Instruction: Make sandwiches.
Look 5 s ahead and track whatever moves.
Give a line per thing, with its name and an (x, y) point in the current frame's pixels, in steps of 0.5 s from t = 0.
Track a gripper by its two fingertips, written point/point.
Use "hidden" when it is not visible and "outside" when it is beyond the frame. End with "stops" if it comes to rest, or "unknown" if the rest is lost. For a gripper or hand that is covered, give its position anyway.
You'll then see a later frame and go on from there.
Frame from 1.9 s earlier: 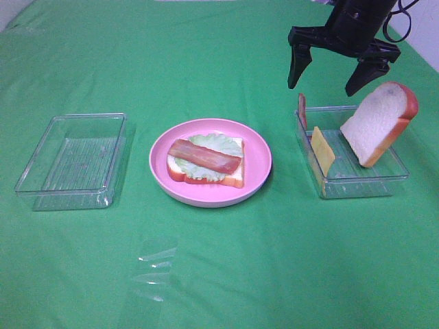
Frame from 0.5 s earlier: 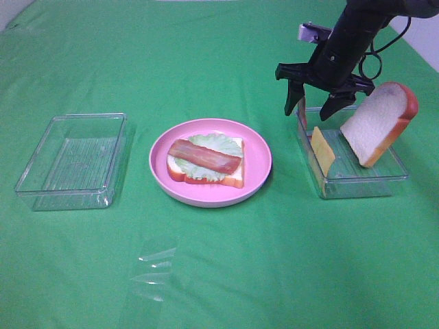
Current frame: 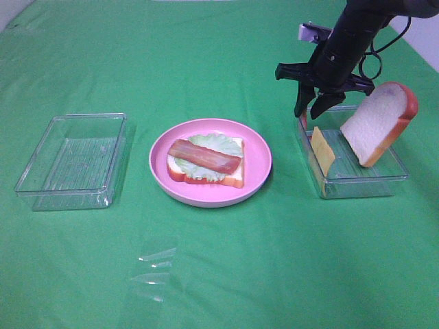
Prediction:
bacon strip: (305, 120) (307, 121) (310, 117) (318, 83) (289, 48) (227, 69) (151, 120) (156, 138) (176, 146) (193, 151) (202, 151)
black robot gripper: (298, 117)/(313, 119) (304, 118)/(309, 119) (309, 114)/(313, 114) (318, 69)/(322, 69) (296, 27)/(300, 29) (232, 52)/(236, 56) (150, 105)/(154, 110) (158, 126)/(162, 129) (185, 132)/(189, 135) (208, 136)/(212, 138) (206, 139)/(229, 135)

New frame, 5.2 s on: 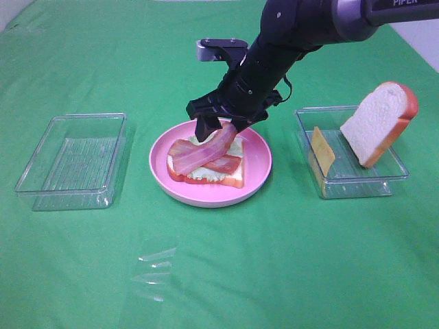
yellow cheese slice: (321, 157) (321, 157) (321, 157) (321, 157) (321, 157) (321, 157) (321, 157) (320, 143) (319, 126) (300, 111) (208, 102)
black robot gripper: (200, 141)/(237, 132) (195, 124)/(246, 114) (237, 126)/(293, 121) (281, 130)/(343, 130) (293, 137)/(347, 137) (296, 145)/(340, 144) (300, 153)/(333, 150) (305, 138)/(328, 136) (310, 119)/(323, 119) (296, 103)/(301, 103) (206, 95)/(210, 97)

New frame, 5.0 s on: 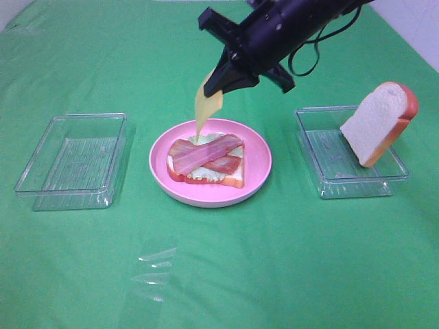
yellow cheese slice: (208, 102) (203, 120) (199, 139) (199, 152) (202, 154) stops
black robot gripper: (206, 95)/(210, 97) (205, 112)/(209, 114) (204, 130)/(208, 131) (199, 139)/(217, 144) (212, 117)/(260, 122) (287, 73)/(349, 76) (357, 60)/(418, 65) (379, 84)/(435, 91) (366, 112)/(423, 121) (371, 112)/(414, 115) (377, 113)/(407, 112)

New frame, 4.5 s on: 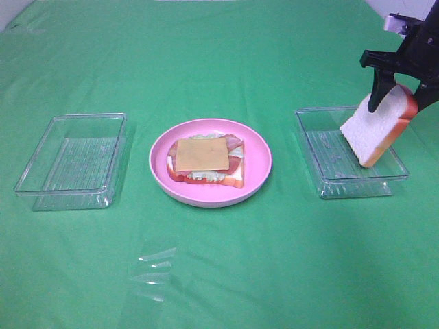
white bread slice: (379, 124) (376, 123) (375, 106) (376, 65) (331, 51) (258, 77) (202, 110) (199, 120) (199, 135) (202, 140) (206, 144)
black robot gripper: (371, 112)/(413, 114) (377, 113)/(406, 111) (382, 97)/(403, 94) (384, 54)/(406, 54) (345, 40)/(367, 47) (273, 68)/(296, 78) (212, 103)/(235, 112) (209, 113)/(232, 123) (209, 127)/(231, 136) (211, 131)/(233, 140) (214, 126)/(246, 142)

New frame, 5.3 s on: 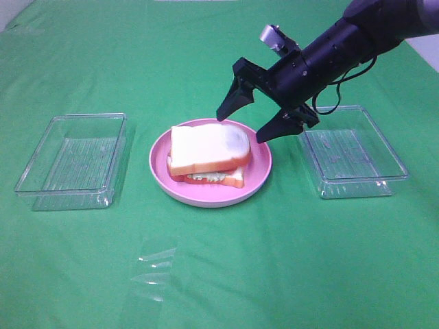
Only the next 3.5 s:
black robot gripper: (219, 120)/(259, 142) (280, 103)/(333, 108) (355, 80)/(412, 77) (395, 145)/(434, 144) outside outside outside outside

